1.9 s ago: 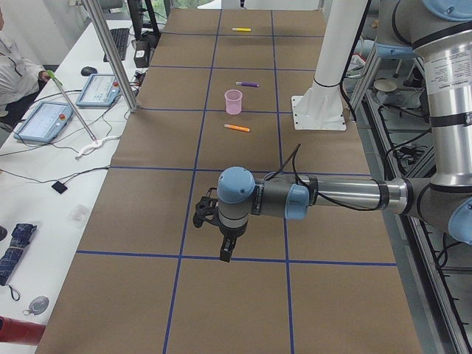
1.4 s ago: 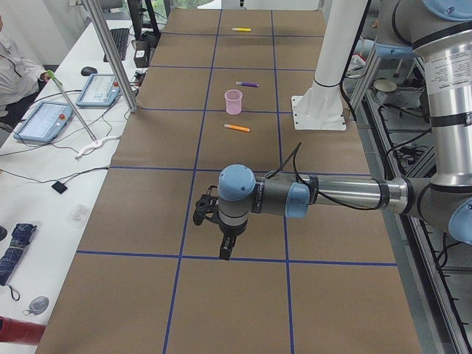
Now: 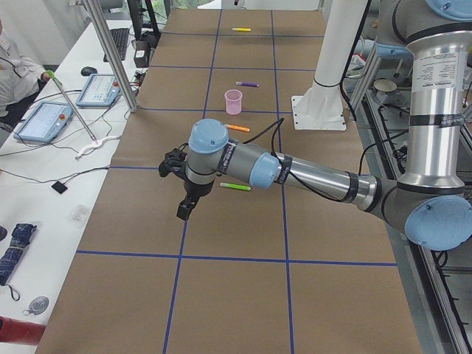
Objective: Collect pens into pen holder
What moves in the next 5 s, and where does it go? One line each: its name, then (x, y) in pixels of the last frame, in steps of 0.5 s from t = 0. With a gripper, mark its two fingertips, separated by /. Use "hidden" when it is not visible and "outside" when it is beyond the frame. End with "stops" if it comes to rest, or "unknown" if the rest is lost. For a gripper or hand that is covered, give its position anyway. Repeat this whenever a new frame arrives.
yellow pen: (241, 29) (241, 29) (241, 29) (241, 29) (241, 29) (241, 29) (241, 29) (232, 29) (220, 29) (218, 53) (220, 74)
robot's left gripper: (185, 217)/(200, 196) (183, 214)/(199, 193) (183, 213)/(199, 192) (183, 213)/(198, 192) (182, 212)/(198, 192) (182, 212)/(198, 192) (182, 212)/(198, 192) (183, 214)/(199, 193) (180, 210)/(197, 191) stops
robot's right gripper: (235, 7)/(233, 0) (235, 15)/(234, 9) (234, 23)/(235, 17) (235, 28)/(236, 23) (236, 31)/(237, 26) (235, 32)/(236, 29) (234, 32)/(234, 30) (226, 29)/(226, 28) (208, 32)/(207, 31) (206, 55)/(205, 54) (212, 72)/(211, 71)

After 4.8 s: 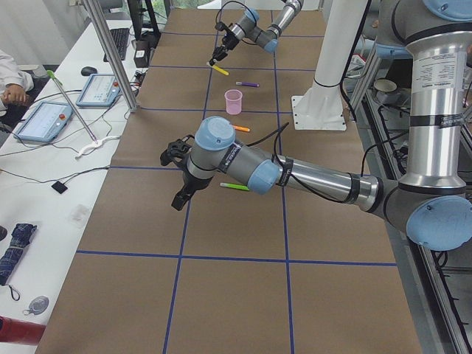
yellow pen: (218, 69) (223, 80) (229, 91) (233, 100) stops
robot's left gripper: (179, 207)/(196, 188) (180, 211)/(197, 192) (179, 214)/(196, 194) (179, 214)/(196, 195) (185, 208)/(201, 188) (197, 196)/(209, 176) (206, 192)/(214, 174) (218, 188)/(224, 172) (218, 187)/(223, 172) (219, 187)/(224, 176) (223, 191)/(227, 181)
robot's right gripper: (210, 65)/(209, 65) (216, 77)/(215, 76) (225, 84)/(224, 82) (229, 86)/(225, 81) (224, 80)/(220, 72) (212, 72)/(211, 65) (203, 45)/(203, 39) (205, 23)/(204, 17) (207, 19)/(205, 14) stops

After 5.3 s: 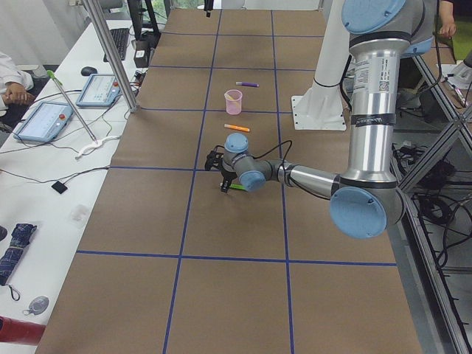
green pen: (235, 187) (235, 187) (235, 186) (233, 176) (225, 147) (218, 118) (220, 106) (225, 97) (229, 90) (230, 94) (232, 98)
robot's left gripper: (225, 191)/(229, 182) (226, 190)/(229, 183) (227, 188)/(228, 184) (225, 178)/(226, 175) (211, 139)/(213, 136) (213, 95)/(215, 92) (222, 76)/(224, 74) (220, 78)/(222, 76) (220, 81)/(226, 77) (219, 82)/(232, 71) (220, 83)/(233, 73)

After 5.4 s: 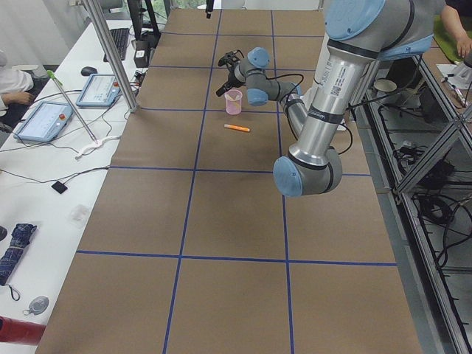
robot's left gripper: (218, 95)/(230, 85) (212, 105)/(223, 93) (207, 109)/(218, 96) (208, 107)/(219, 94) (207, 106)/(218, 93) (205, 106)/(216, 94) (205, 106)/(216, 94) (205, 106)/(216, 94) (206, 108)/(217, 96) (210, 111)/(220, 98) (211, 112)/(221, 100)
robot's right gripper: (208, 20)/(207, 14) (214, 29)/(215, 24) (223, 48)/(226, 41) (234, 70)/(237, 62) (240, 84)/(242, 76) (242, 86)/(243, 81) (243, 86)/(244, 82) (244, 86)/(244, 84) (238, 82)/(238, 80) (225, 72)/(225, 71) (224, 73)/(225, 72)

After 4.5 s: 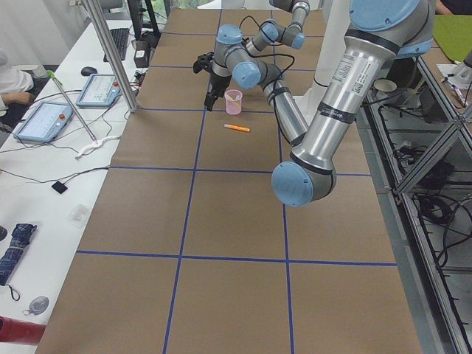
purple pen: hidden hidden (229, 80) (229, 80) (229, 82) (230, 83) (230, 85) (231, 90) (233, 99) hidden hidden
robot's left gripper: (210, 111)/(220, 98) (211, 112)/(221, 100) (211, 113)/(222, 100) (211, 113)/(222, 100) (211, 113)/(222, 100) (211, 113)/(222, 101) (210, 114)/(221, 102) (210, 114)/(221, 102) (210, 114)/(221, 102) (211, 115)/(222, 102) (221, 117)/(230, 104)
robot's right gripper: (225, 72)/(225, 71) (224, 73)/(224, 72) (226, 80)/(226, 79) (226, 83)/(226, 81) (225, 83)/(226, 81) (225, 84)/(225, 82) (225, 85)/(225, 83) (224, 87)/(224, 84) (225, 89)/(226, 82) (220, 83)/(221, 72) (209, 74)/(211, 64)

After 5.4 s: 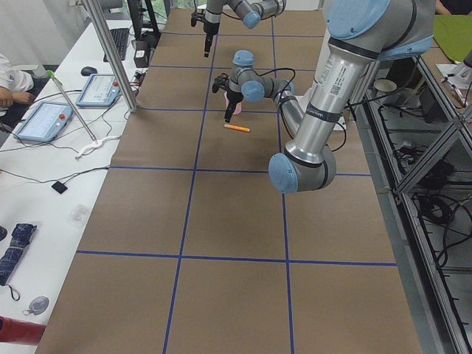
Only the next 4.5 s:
orange pen: (237, 128) (237, 128) (237, 128) (237, 128) (237, 128) (237, 128) (237, 127) (232, 109) (228, 92) (225, 80)
robot's left gripper: (227, 122)/(233, 110) (222, 126)/(227, 114) (223, 127)/(226, 120) (225, 128)/(227, 123) (228, 128)/(230, 123) (229, 129)/(231, 125) (229, 127)/(230, 125) (226, 109)/(227, 107) (222, 82)/(224, 80) (218, 74)/(220, 72)
robot's right gripper: (206, 58)/(208, 49) (205, 44)/(205, 35) stops

